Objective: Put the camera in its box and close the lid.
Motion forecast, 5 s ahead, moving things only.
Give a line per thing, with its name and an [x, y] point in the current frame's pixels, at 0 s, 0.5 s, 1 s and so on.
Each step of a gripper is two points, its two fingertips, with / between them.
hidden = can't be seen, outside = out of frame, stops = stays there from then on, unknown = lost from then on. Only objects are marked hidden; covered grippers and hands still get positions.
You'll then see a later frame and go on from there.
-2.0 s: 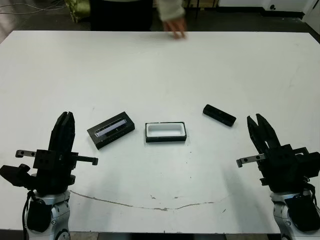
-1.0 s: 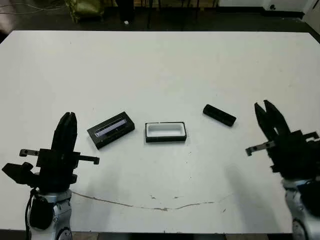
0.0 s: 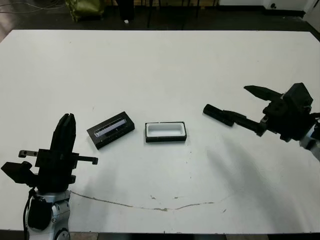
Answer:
small black camera: [219, 115] [219, 115] [219, 115] [219, 115] [219, 115] [219, 115] [219, 115] [217, 118] [208, 108] [186, 107] [164, 121]
right gripper: [222, 111]/[243, 88] [217, 120]/[242, 90] [218, 119]/[243, 92] [218, 120]/[242, 94] [215, 126]/[236, 101] [212, 128]/[231, 104] [213, 122]/[226, 109] [212, 125]/[221, 113] [205, 116]/[212, 104] [185, 116]/[189, 101] [165, 129]/[166, 113]

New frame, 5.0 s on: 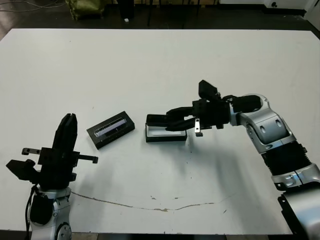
small black camera: [164, 121] [165, 125] [170, 123] [170, 122] [169, 124] [169, 125] [169, 128] [166, 129] stops
right gripper: [165, 129]/[166, 113] [166, 133]/[166, 116] [171, 130]/[171, 116] [171, 130]/[170, 116] [170, 132]/[170, 117] [170, 133]/[169, 118] [171, 134]/[170, 121] [169, 135]/[167, 121] [165, 135]/[163, 121] [164, 136]/[163, 119] [163, 141]/[163, 107]

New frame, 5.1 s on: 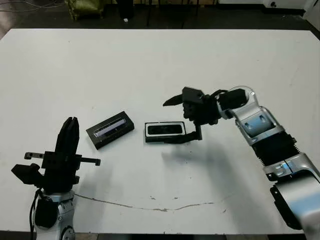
left gripper: [70, 118]/[75, 118] [66, 115]/[71, 115] [62, 103]/[68, 104] [72, 93]/[83, 99] [87, 93]/[104, 111] [95, 102]/[113, 132] [99, 111]/[115, 139] [99, 115]/[115, 141] [100, 119]/[115, 144] [103, 122]/[115, 139] [105, 121]/[116, 138]
right gripper: [163, 142]/[163, 105] [193, 115]/[209, 91] [237, 113]/[252, 103] [262, 121]/[271, 119] [265, 125]/[273, 123] [262, 127]/[271, 125] [260, 129]/[268, 127] [260, 130]/[268, 128] [259, 130]/[268, 128] [259, 130]/[267, 129] [257, 131]/[265, 129]

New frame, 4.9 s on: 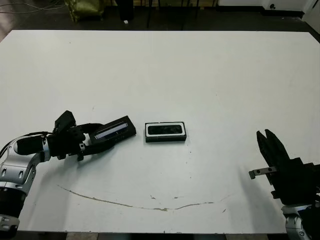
black box lid: [113, 133] [116, 107] [138, 113] [150, 121] [153, 125] [160, 128] [168, 130] [170, 131] [169, 131] stops
left gripper: [105, 125]/[115, 143] [106, 101]/[119, 119] [129, 105]/[139, 125] [142, 112]/[147, 133] [145, 116]/[150, 137] [152, 118]/[157, 140] [161, 118]/[166, 141] [165, 120]/[168, 145] [168, 120]/[170, 150] [157, 116]/[160, 148] [136, 110]/[141, 142]
right gripper: [258, 131]/[266, 129] [256, 131]/[264, 130] [256, 132]/[264, 130] [256, 132]/[264, 130] [256, 132]/[264, 130] [256, 132]/[265, 131] [258, 134]/[267, 132] [260, 135]/[268, 134] [261, 135]/[269, 134] [259, 138]/[267, 136] [256, 142]/[264, 140]

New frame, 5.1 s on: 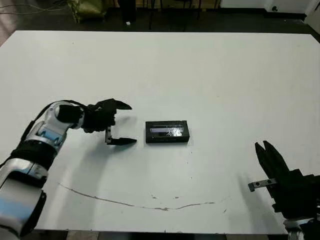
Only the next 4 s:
left gripper: [132, 109]/[137, 141] [140, 107]/[145, 128] [148, 106]/[152, 115] [158, 111]/[163, 112] [165, 120]/[169, 121] [163, 125]/[167, 126] [152, 123]/[157, 124] [103, 99]/[107, 101] [47, 92]/[53, 92]
right gripper: [255, 143]/[263, 140] [255, 143]/[263, 141] [254, 143]/[262, 141] [253, 143]/[261, 141] [252, 143]/[260, 140] [251, 143]/[259, 140] [250, 143]/[258, 141] [251, 136]/[259, 135] [254, 109]/[263, 107]

